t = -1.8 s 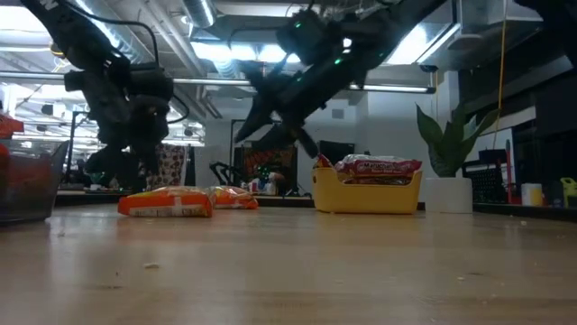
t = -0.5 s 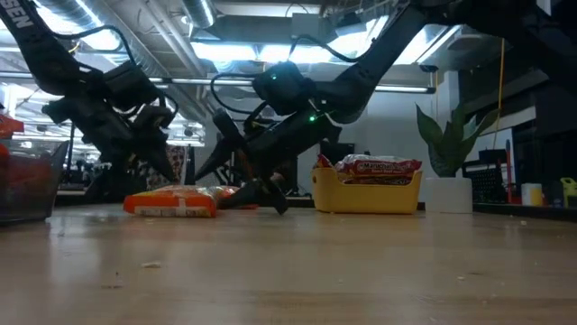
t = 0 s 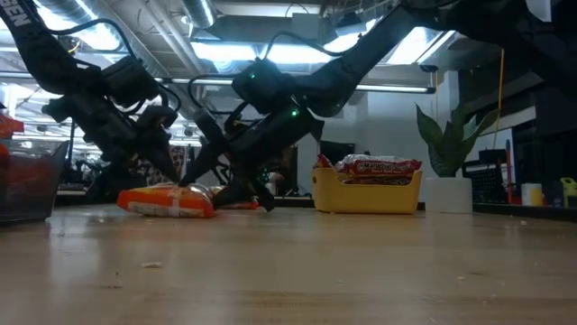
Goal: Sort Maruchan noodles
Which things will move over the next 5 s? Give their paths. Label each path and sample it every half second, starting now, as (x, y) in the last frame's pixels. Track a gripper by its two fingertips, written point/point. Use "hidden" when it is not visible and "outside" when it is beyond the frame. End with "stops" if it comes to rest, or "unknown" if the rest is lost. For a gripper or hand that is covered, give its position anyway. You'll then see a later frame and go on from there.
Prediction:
orange Maruchan ramen packet: (166, 200) (157, 181) (141, 131) (98, 52) (50, 40) (27, 83) (25, 86) (20, 107) (23, 117) (27, 118) (31, 119)
robot's left gripper: (162, 202)/(179, 181) (164, 192)/(182, 168) (183, 124)/(194, 97) (153, 31)/(163, 2) (61, 44)/(80, 10) (26, 28)/outside outside (3, 45)/(25, 9) (35, 71)/(52, 34) (8, 96)/(24, 59) outside
robot's right gripper: (181, 191)/(201, 211) (178, 186)/(188, 199) (168, 130)/(176, 145) (119, 21)/(128, 43) outside/(57, 27) outside/(28, 25) outside/(22, 18) outside outside outside (8, 48)/(23, 68)

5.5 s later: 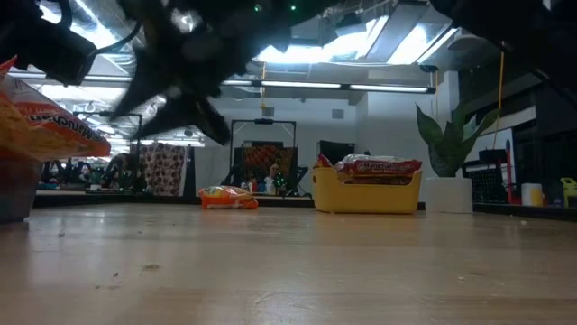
orange Maruchan ramen packet: (34, 120) hidden hidden hidden hidden hidden (2, 211) stops
translucent grey plastic bin: (10, 182) (7, 173) (5, 163) (3, 155) stops
robot's left gripper: outside outside outside (23, 13)/outside outside outside outside outside (12, 26)/outside outside outside
robot's right gripper: (105, 121)/(122, 139) (52, 119)/(73, 139) (1, 56)/(23, 82) outside outside (100, 84)/(110, 97) (28, 21)/(61, 53) outside outside outside outside

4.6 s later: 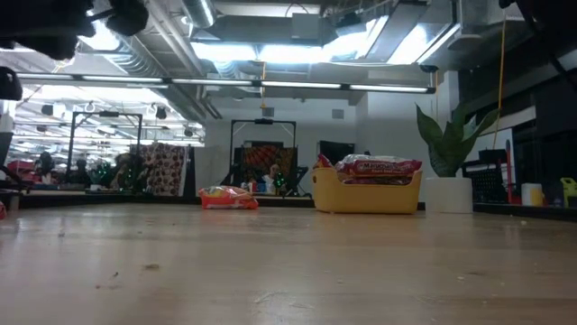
orange Maruchan ramen packet: (2, 211) (2, 211) (5, 201) (35, 194) (50, 193) (55, 196) (59, 199) (58, 194) (56, 190) (53, 186) (46, 184)
robot's left gripper: outside outside outside outside outside (20, 165)/outside (16, 191)/outside (6, 214)/outside outside (2, 226)/outside (9, 221)/outside
robot's right gripper: outside outside outside (31, 88)/(107, 76) outside/(76, 67) outside/(10, 65) outside/(43, 106) (85, 125)/(159, 142) (73, 121)/(143, 154) (61, 172)/(124, 208) (58, 165)/(88, 185)

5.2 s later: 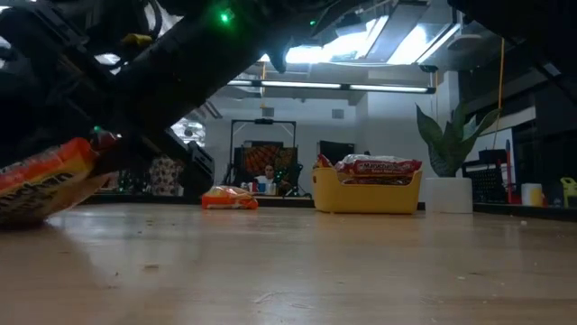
orange Maruchan ramen packet: (43, 183) (50, 142) (34, 56) (32, 43) (23, 77) (23, 81) (19, 62) (15, 107) (17, 116) (19, 114) (16, 118)
translucent grey plastic bin: hidden (3, 155) (3, 155) (3, 155) (3, 155) (6, 181) (10, 181) stops
robot's left gripper: (3, 207)/outside (52, 132)/(32, 122) (67, 1)/outside outside outside outside outside outside stops
robot's right gripper: (59, 165)/(71, 173) (88, 121)/(92, 125) (54, 46)/(58, 49) (45, 9)/(48, 10) (27, 63)/(29, 63) (7, 72)/(9, 72) (18, 24)/(21, 25) outside/(2, 91) (2, 97)/(11, 95) (19, 56)/(38, 57) (18, 54)/(39, 63)

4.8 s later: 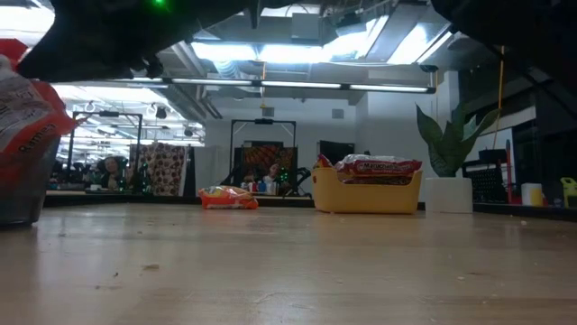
robot's left gripper: outside outside outside outside outside outside (106, 8)/outside outside stops
robot's right gripper: (19, 72)/(39, 77) (18, 26)/(51, 46) (21, 95)/(64, 107) (42, 102)/(44, 103) (71, 56)/(71, 56) (29, 3)/(54, 24) outside/(55, 96) (54, 89)/(57, 90) (61, 45)/(67, 50) outside/(54, 101) (41, 117)/(48, 120)

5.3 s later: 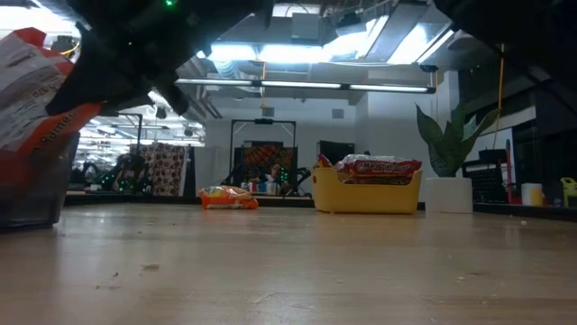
orange Maruchan ramen packet: (29, 116) (34, 125) (39, 134) (36, 140) stops
translucent grey plastic bin: (24, 182) (30, 184) (37, 186) stops
robot's left gripper: outside outside outside outside outside (213, 46)/(224, 29) (212, 131)/(224, 119) (200, 182)/(214, 174) (193, 189)/(206, 184) (230, 144)/(235, 137) (239, 188)/(239, 188)
robot's right gripper: (56, 115)/(58, 116) (88, 91)/(89, 92) (88, 80)/(95, 87) (89, 33)/(110, 58) (224, 84)/(236, 87) (259, 120)/(271, 126) (253, 143)/(270, 152) (248, 151)/(264, 160) (247, 156)/(263, 165) (251, 147)/(266, 159) (286, 116)/(299, 129)

